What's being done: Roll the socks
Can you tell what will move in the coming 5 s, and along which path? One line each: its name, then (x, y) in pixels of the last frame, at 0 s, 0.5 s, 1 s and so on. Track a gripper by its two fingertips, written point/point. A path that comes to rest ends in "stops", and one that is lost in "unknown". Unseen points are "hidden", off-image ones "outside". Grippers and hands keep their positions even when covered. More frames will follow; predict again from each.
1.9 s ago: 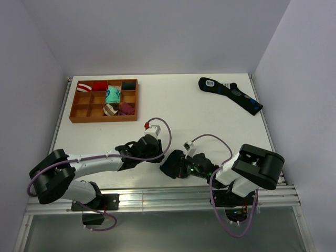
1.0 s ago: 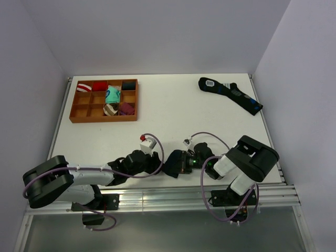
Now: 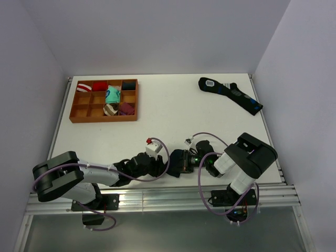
robot's right gripper: (171, 171)/(171, 171) (172, 170)/(172, 170) (176, 163)/(180, 164) (184, 158)/(186, 159) (178, 164)/(179, 164) (179, 161)/(180, 161) (184, 160)/(185, 160) (177, 156)/(179, 156) (173, 165)/(175, 165) (173, 169)/(175, 168) (171, 170)/(174, 168)

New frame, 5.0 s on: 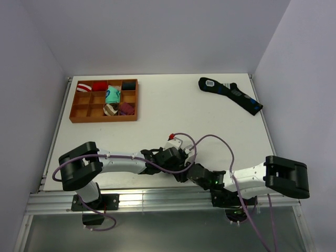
robot's left gripper: (167, 164)/(168, 164) (167, 164)/(167, 164) (166, 165)/(166, 165) (164, 165)/(164, 165) (165, 164)/(165, 164) (166, 164)/(166, 164) (166, 164)/(166, 164) (166, 164)/(166, 164) (165, 162)/(168, 164) (162, 157)/(169, 159) (162, 158)/(169, 160)
robot's right gripper: (170, 170)/(174, 168) (169, 168)/(174, 166) (169, 169)/(174, 166) (166, 169)/(171, 166) (165, 176)/(170, 173) (169, 173)/(174, 171) (170, 173)/(175, 170) (170, 173)/(174, 171) (174, 173)/(176, 172) (175, 171)/(176, 171) (179, 170)/(180, 170)

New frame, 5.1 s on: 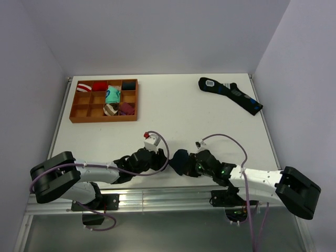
robot's left gripper: (163, 157)/(170, 160) (168, 158)/(174, 161) (167, 159)/(174, 162) (170, 157)/(174, 159) (172, 158)/(173, 158) (168, 160)/(169, 160) stops
robot's right gripper: (180, 170)/(180, 171) (180, 171)/(181, 171) (180, 171)/(180, 171) (179, 171)/(180, 171) (179, 168)/(183, 169) (183, 161)/(186, 161) (175, 169)/(179, 167) (172, 164)/(177, 162) (170, 166)/(174, 164) (169, 169)/(173, 167) (171, 170)/(175, 168)

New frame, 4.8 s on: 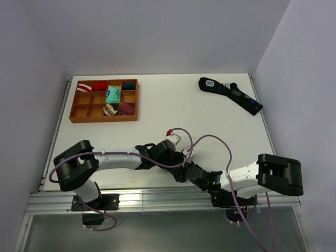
robot's left gripper: (168, 162)/(168, 162) (168, 161)/(169, 162) (164, 157)/(171, 159) (162, 157)/(169, 159) (168, 156)/(174, 159) (169, 159)/(174, 163) (170, 160)/(175, 164) (175, 161)/(175, 161) (174, 160)/(174, 160) (172, 160)/(172, 160) (171, 161)/(171, 161)
robot's right gripper: (170, 170)/(174, 168) (172, 169)/(174, 169) (173, 170)/(174, 170) (177, 170)/(178, 170) (178, 171)/(179, 171) (178, 171)/(179, 171) (179, 171)/(179, 171) (180, 170)/(181, 171) (183, 165)/(188, 166) (185, 160)/(190, 160) (176, 165)/(181, 163)

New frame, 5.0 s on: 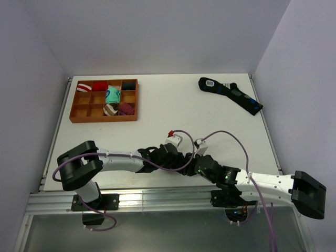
robot's left gripper: (171, 161)/(171, 161) (171, 160)/(171, 160) (172, 160)/(172, 160) (171, 159)/(173, 160) (164, 155)/(169, 156) (163, 159)/(169, 161) (166, 159)/(172, 162) (167, 161)/(172, 164) stops
robot's right gripper: (176, 165)/(181, 163) (175, 167)/(180, 165) (177, 170)/(181, 168) (179, 170)/(180, 170) stops

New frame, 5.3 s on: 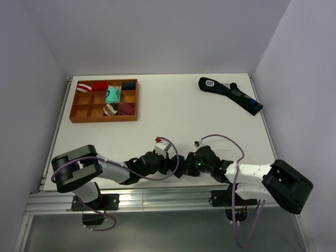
robot's left gripper: (174, 162)/(174, 162) (175, 162)/(175, 162) (173, 163)/(173, 163) (172, 163)/(172, 163) (174, 164)/(174, 164) (174, 165)/(174, 165) (175, 165)/(175, 165) (175, 166)/(175, 166) (176, 166)/(176, 166) (173, 163)/(176, 165) (163, 156)/(168, 157)
robot's right gripper: (178, 172)/(178, 172) (180, 167)/(185, 169) (183, 162)/(188, 163) (178, 168)/(183, 167) (175, 167)/(180, 165) (175, 166)/(179, 164) (176, 173)/(181, 171) (174, 174)/(180, 172) (175, 174)/(179, 173) (178, 175)/(180, 174) (178, 176)/(179, 176)

